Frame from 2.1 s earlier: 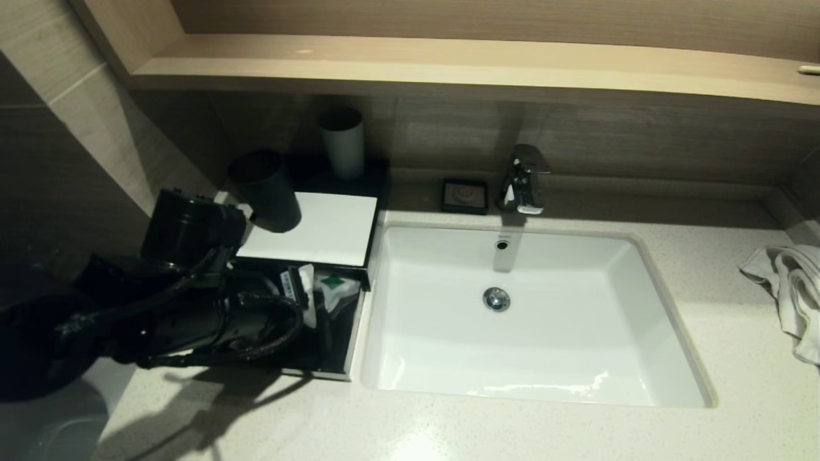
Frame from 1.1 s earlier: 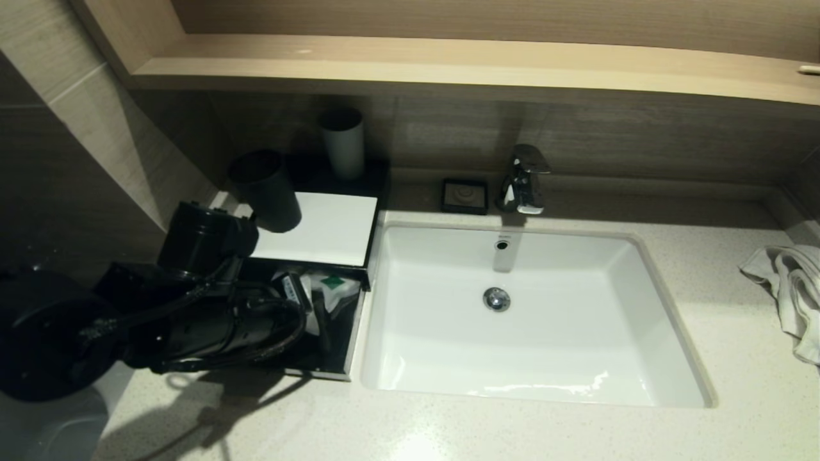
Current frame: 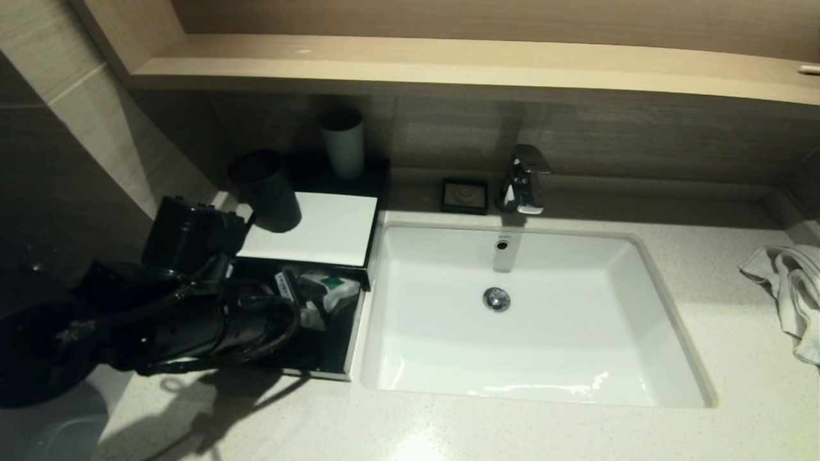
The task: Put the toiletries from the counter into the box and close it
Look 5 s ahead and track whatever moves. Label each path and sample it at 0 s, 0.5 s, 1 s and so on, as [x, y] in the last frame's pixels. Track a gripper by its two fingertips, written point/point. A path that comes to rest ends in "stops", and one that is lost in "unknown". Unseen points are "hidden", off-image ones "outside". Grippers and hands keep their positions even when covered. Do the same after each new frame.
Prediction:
robot's left gripper: [275, 317]/[324, 290] [281, 304]/[311, 289] [294, 287]/[296, 287] [292, 293]/[294, 292] [290, 297]/[292, 296] [286, 314]/[288, 313] [285, 319]/[287, 319] [283, 310]/[285, 309] [241, 284]/[242, 283] [179, 282]/[181, 282] [175, 291]/[177, 290]

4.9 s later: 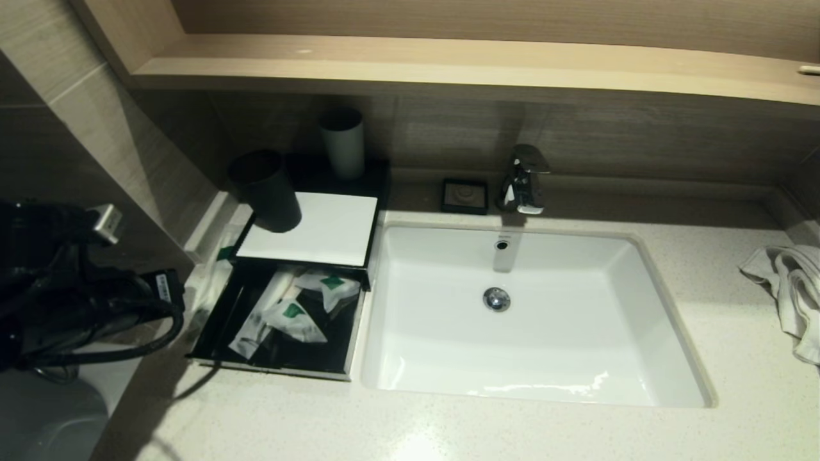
robot's left gripper: [176, 290]/[178, 289] [165, 290]/[167, 289] [145, 298]/[189, 291] [131, 304]/[191, 296] [129, 310]/[192, 303] [134, 314]/[198, 308] [138, 317]/[201, 312] [148, 316]/[208, 315] [150, 315]/[210, 316] [154, 320]/[212, 322] [157, 311]/[214, 313]

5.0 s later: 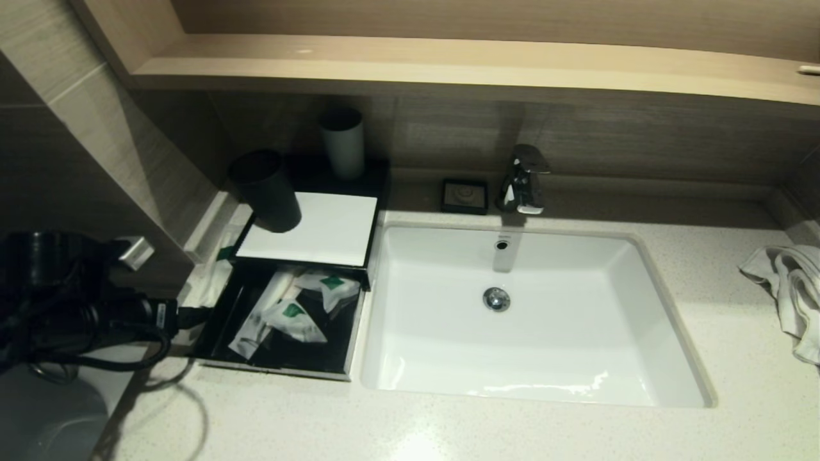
long white toothbrush packet: [210, 284] [210, 284] [210, 284] [210, 279] [210, 278] [207, 266] [198, 260] [181, 262] [165, 272] [157, 287] [158, 310]
robot's left gripper: [157, 311]/[214, 313] [158, 312]/[215, 314] [167, 310]/[207, 312] [188, 312]/[189, 313] [187, 310]/[189, 310] [181, 294]/[182, 294] [170, 288]/[171, 288] [149, 294]/[151, 294] [128, 314]/[130, 313] [114, 323]/[116, 323] [109, 358]/[111, 358]

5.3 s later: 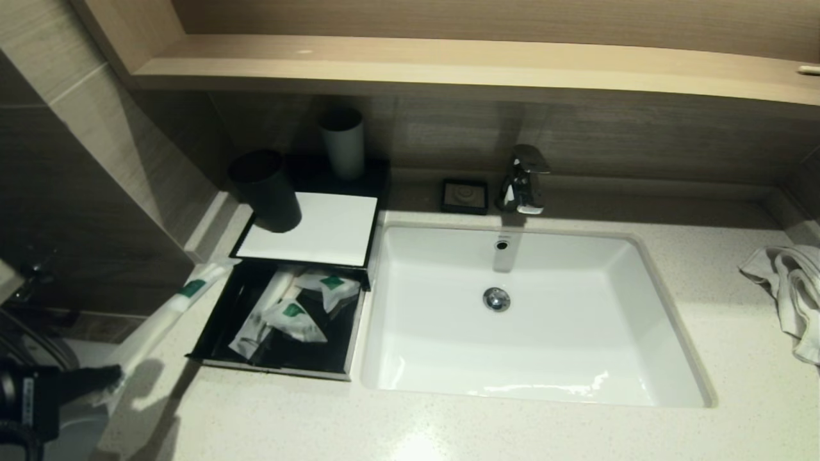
long white toothbrush packet: [160, 323] [163, 338] [170, 346] [178, 342] [196, 330] [213, 318] [226, 309] [232, 302] [236, 300] [241, 298] [247, 295]
robot's left gripper: [108, 372]/[110, 372] [101, 391]/[103, 391] [109, 402]/[111, 402] [117, 394]/[118, 394] [148, 370]/[150, 370] [167, 355]/[169, 355] [188, 340]/[190, 340] [197, 331]/[199, 331] [212, 329]/[213, 329] [219, 319]/[221, 319] [226, 318]/[227, 318]

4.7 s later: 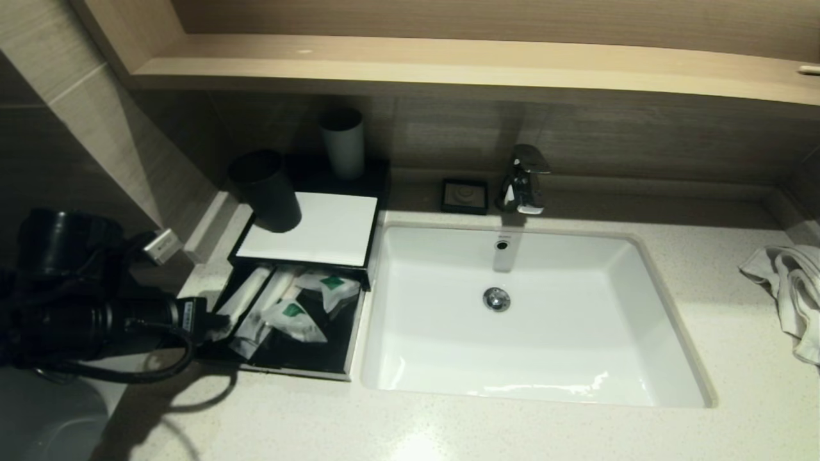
robot's left gripper: [221, 321]/[223, 321] [228, 318]/[230, 318] [225, 315]/[238, 314] [214, 309]/[255, 306] [210, 294]/[261, 287] [204, 293]/[260, 282] [206, 290]/[244, 282] [219, 308]/[221, 308] [209, 333]/[210, 333] [207, 350]/[209, 350] [211, 371]/[212, 372]

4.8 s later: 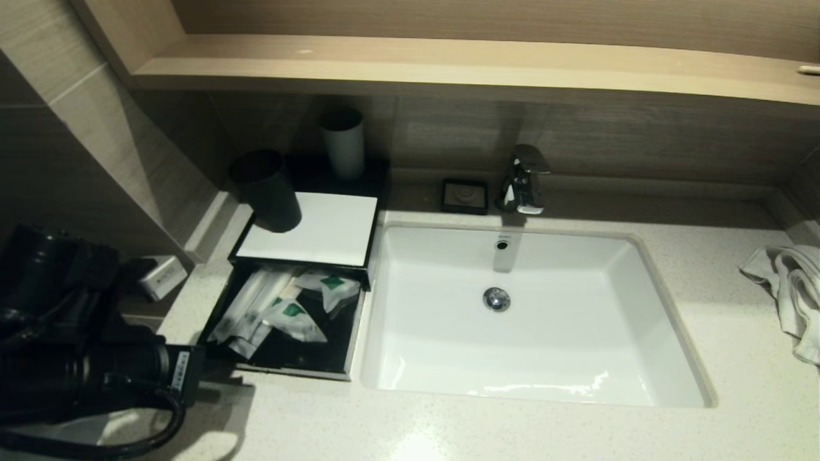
small white toiletry packet: [293, 320] [293, 320] [293, 320] [293, 320] [293, 320] [295, 317] [299, 308] [301, 300] [304, 291] [306, 284] [305, 280]
small white toiletry packet: [329, 288] [329, 288] [329, 288] [329, 288] [329, 288] [330, 285] [333, 276] [335, 268] hidden hidden hidden
long wrapped toiletry packet: [264, 311] [264, 311] [264, 311] [264, 311] [264, 311] [266, 309] [271, 300] [274, 293] [277, 284] [279, 278] [281, 268]
long white toothbrush packet: [247, 301] [247, 301] [247, 301] [247, 301] [247, 301] [248, 299] [252, 293] [255, 286] [258, 279] [260, 273] [263, 263]
black box drawer: [283, 316] [283, 316] [283, 316] [283, 316] [283, 316] [284, 313] [287, 302] [290, 293] [292, 284] [294, 277] [297, 267]
robot's left gripper: [211, 364]/[213, 364] [209, 385]/[211, 385] [211, 391]/[213, 391] [219, 387]/[221, 387] [229, 375]/[230, 375] [235, 366]/[236, 366] [241, 356]/[243, 356] [248, 345]/[250, 345] [254, 337]/[255, 337] [261, 327]/[262, 327] [267, 315]/[268, 315]

